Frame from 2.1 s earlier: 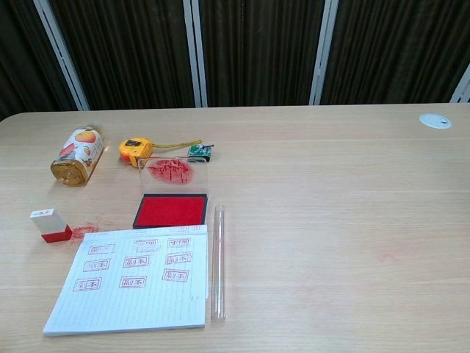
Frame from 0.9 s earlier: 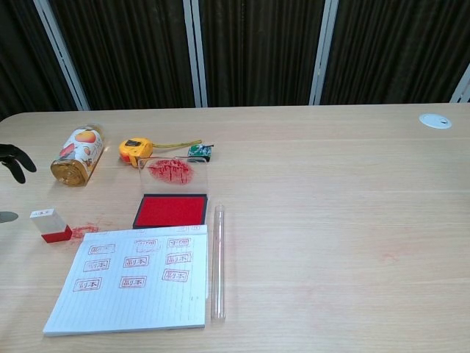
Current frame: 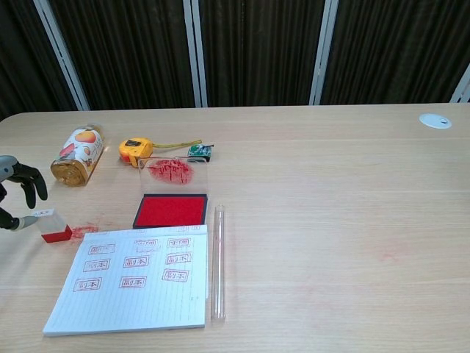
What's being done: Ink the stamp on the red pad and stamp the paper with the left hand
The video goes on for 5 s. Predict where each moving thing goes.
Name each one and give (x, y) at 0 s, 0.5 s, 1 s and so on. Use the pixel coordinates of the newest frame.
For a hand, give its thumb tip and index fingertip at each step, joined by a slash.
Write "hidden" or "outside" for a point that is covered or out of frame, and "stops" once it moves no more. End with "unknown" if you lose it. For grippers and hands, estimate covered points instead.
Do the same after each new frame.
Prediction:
white and red stamp: (51, 226) (52, 225) (53, 224) (53, 224) (53, 222) (82, 189) (139, 182) (155, 193) (161, 201) (161, 203) (159, 200)
left robot hand: (37, 218)/(32, 207) (43, 218)/(37, 209) (51, 218)/(45, 209) (55, 217)/(46, 209) (56, 216)/(45, 208) (82, 182)/(74, 173) (141, 177)/(134, 168) (159, 189)/(152, 179) (166, 197)/(158, 187) (166, 201)/(159, 189) (164, 199)/(156, 186)

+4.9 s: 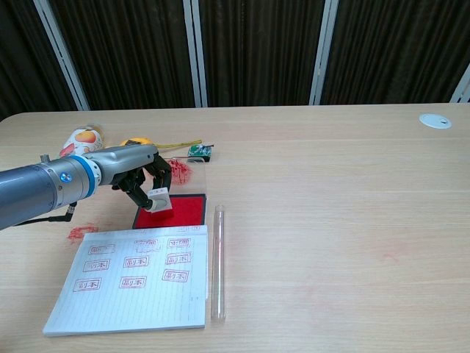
white and red stamp: (160, 204) (153, 185) (100, 229) (138, 271) (161, 281) (169, 285) (168, 288) (168, 289) (168, 286) (167, 246) (122, 203)
left robot hand: (165, 204)/(158, 190) (157, 182)/(150, 169) (101, 229)/(99, 213) (140, 273)/(137, 255) (164, 282)/(159, 265) (173, 286)/(167, 269) (173, 291)/(167, 273) (173, 295)/(168, 274) (174, 294)/(168, 272) (172, 252)/(169, 230) (127, 206)/(121, 187)

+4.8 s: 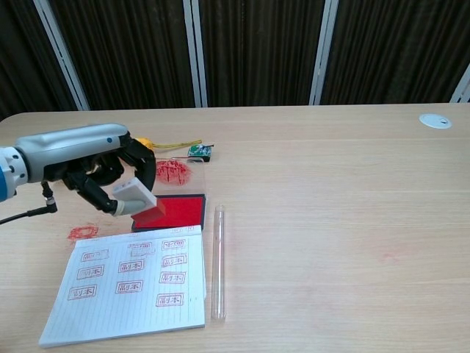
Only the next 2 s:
white and red stamp: (139, 201) (97, 206) (72, 212) (75, 216) (77, 218)
left robot hand: (144, 205)/(138, 185) (102, 208)/(96, 191) (78, 213)/(72, 197) (80, 218)/(77, 202) (81, 219)/(81, 204)

